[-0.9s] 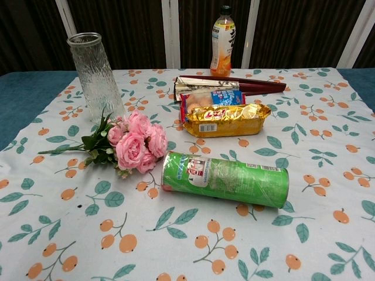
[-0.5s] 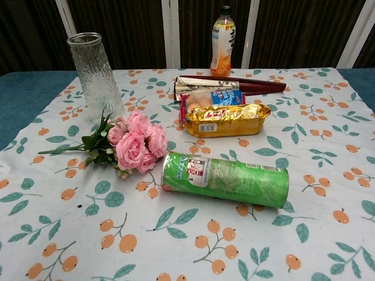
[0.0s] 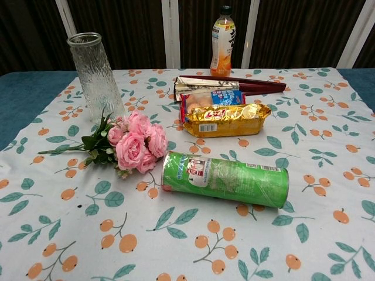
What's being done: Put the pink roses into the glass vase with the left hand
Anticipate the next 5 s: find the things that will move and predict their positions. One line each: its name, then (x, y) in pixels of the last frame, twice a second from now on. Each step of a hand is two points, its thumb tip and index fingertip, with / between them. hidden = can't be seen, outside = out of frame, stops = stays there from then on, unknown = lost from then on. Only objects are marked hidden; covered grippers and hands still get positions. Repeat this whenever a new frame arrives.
pink rose bouquet: (122, 145) (122, 145) (122, 145) (120, 145) (124, 142) (142, 55) (92, 18) (77, 10) (84, 12) (86, 14) (80, 19)
left robot hand: outside (54, 156)/(67, 103) (90, 163)/(104, 113) (111, 163)/(121, 123) (118, 152)/(126, 131) (129, 63)/(140, 30) outside outside outside (79, 16)/(75, 2) (66, 22)/(55, 2)

